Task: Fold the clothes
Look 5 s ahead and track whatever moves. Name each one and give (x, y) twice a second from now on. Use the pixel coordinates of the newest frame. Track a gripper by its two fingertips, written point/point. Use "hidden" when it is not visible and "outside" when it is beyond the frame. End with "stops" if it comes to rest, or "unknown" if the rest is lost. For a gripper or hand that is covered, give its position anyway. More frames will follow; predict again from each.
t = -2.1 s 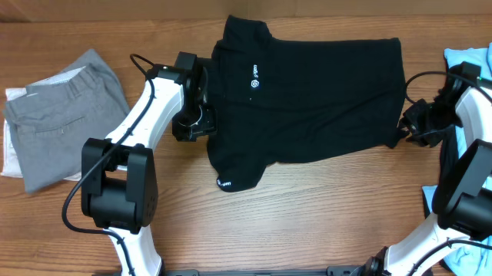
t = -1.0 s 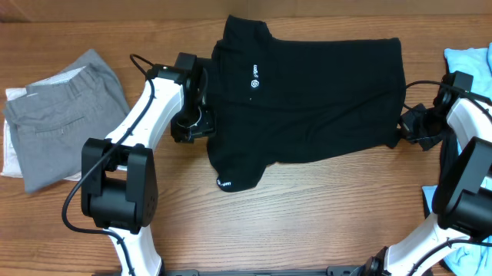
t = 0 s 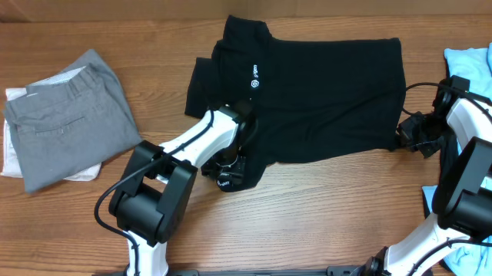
robot's left gripper: (213, 179)/(232, 182) (217, 171)/(235, 173) (228, 180)/(246, 181) (224, 180)/(235, 179) (200, 159)/(200, 159) (206, 175)/(206, 175) (210, 138)/(211, 138) (204, 106)/(210, 104) (208, 124)/(221, 121) (220, 128)/(225, 127) (220, 104)/(220, 104)
robot's right gripper: (402, 146)/(402, 146) (402, 146)/(402, 146) (403, 146)/(403, 146) (403, 146)/(403, 146) (414, 143)/(414, 143) (430, 150)/(430, 150) (437, 118)/(437, 118) (422, 99)/(422, 99) (419, 104)/(419, 104) (419, 104)/(419, 104) (422, 95)/(422, 95)

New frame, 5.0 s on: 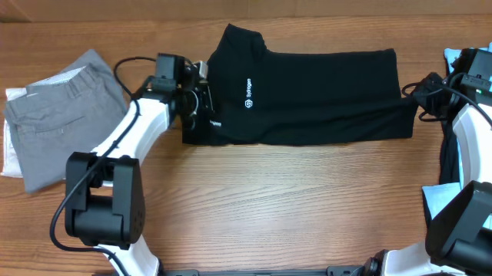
black T-shirt: (294, 95) (294, 94) (294, 94) (294, 94) (294, 94) (294, 94) (288, 110) (287, 124) stops
robot's left gripper: (220, 104)/(220, 104) (219, 87)/(221, 87) (216, 91)/(221, 89) (215, 100)/(222, 98) (200, 119)/(210, 117) (197, 132)/(207, 129) (185, 154)/(191, 152) (172, 180)/(177, 178) (165, 117)/(198, 108) (197, 72)/(224, 70) (223, 79)/(223, 79)
robot's right gripper: (422, 95)/(422, 95) (416, 97)/(416, 97) (417, 93)/(418, 94) (403, 97)/(419, 110) (403, 123)/(414, 133) (404, 134)/(404, 134) (404, 154)/(404, 154) (408, 166)/(409, 167) (404, 111)/(423, 131) (393, 108)/(413, 127) (394, 105)/(413, 121)

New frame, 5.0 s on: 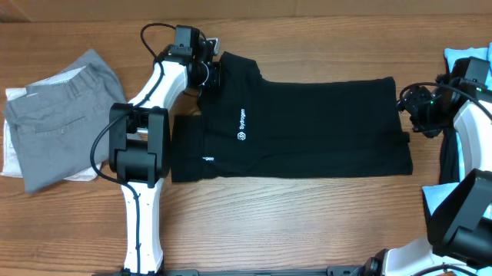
black T-shirt: (288, 125) (288, 125) (288, 126) (288, 126) (288, 133) (289, 143) (289, 151) (288, 152) (284, 153) stops
robot's left gripper: (223, 79)/(223, 79) (213, 80)/(213, 80) (213, 81)/(213, 81) (213, 81)/(213, 81) (209, 78)/(209, 78) (221, 122)/(221, 121) (207, 138)/(207, 138) (202, 158)/(202, 158) (192, 154)/(199, 153) (187, 141)/(201, 139) (202, 142)/(218, 140)
robot's right gripper: (394, 105)/(413, 121) (389, 62)/(412, 73) (380, 74)/(394, 80) (387, 82)/(388, 82) (409, 98)/(409, 98) (417, 119)/(417, 119) (418, 124)/(419, 125) (417, 128)/(418, 128) (418, 133)/(425, 137) (405, 134)/(424, 143) (394, 144)/(411, 153)

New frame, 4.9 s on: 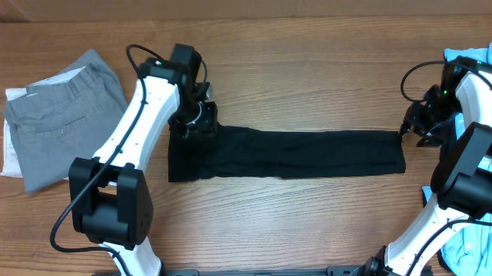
black T-shirt: (284, 153) (284, 153) (285, 153) (287, 150) (288, 148) (288, 148) (290, 147) (292, 145) stops
robot's left gripper: (200, 136)/(216, 135) (199, 164)/(215, 162) (199, 167)/(216, 165) stops
robot's right gripper: (399, 137)/(417, 146) (388, 148)/(402, 155) (393, 140)/(393, 140) (401, 116)/(403, 117) (396, 124)/(408, 132) (391, 127)/(399, 132) (391, 125)/(391, 125) (401, 81)/(401, 81) (421, 107)/(421, 107) (421, 133)/(426, 135) (399, 119)/(422, 129)

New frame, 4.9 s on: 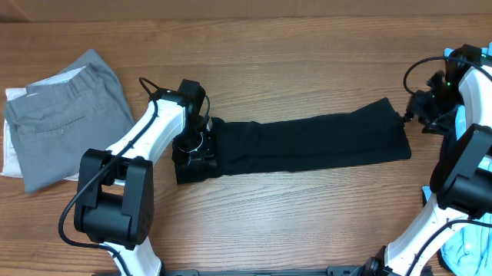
robot's right gripper: (402, 122)/(423, 131) (391, 118)/(417, 129) (395, 115)/(409, 121) (393, 117)/(404, 122) (387, 121)/(394, 124) (390, 124)/(401, 128) (391, 126)/(400, 129) (394, 123)/(401, 126) (398, 134)/(399, 134) (402, 143)/(421, 151) (396, 130)/(422, 141)

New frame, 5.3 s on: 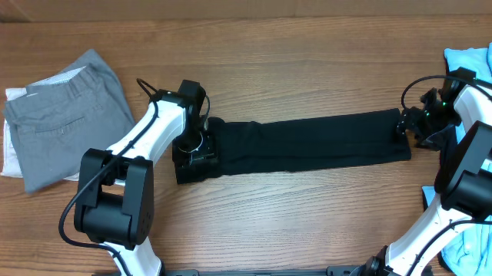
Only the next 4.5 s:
black T-shirt: (291, 145) (290, 140) (285, 137) (273, 136) (262, 137) (251, 137) (250, 137) (249, 137) (248, 137) (243, 135)
robot's left gripper: (196, 167)/(217, 163) (194, 173)/(215, 168) (178, 150)/(195, 143) (166, 156)/(192, 147) (168, 149)/(194, 139) (168, 150)/(194, 139) (168, 150)/(194, 139) (164, 149)/(197, 137) (172, 144)/(204, 140) (167, 138)/(200, 134)
robot's right gripper: (394, 134)/(417, 145) (399, 141)/(400, 142) (390, 140)/(391, 141) (389, 128)/(390, 129) (326, 132)/(327, 132) (297, 134)/(298, 134) (278, 137)/(287, 136) (299, 126)/(310, 127) (337, 110)/(362, 117) (337, 111)/(362, 117)

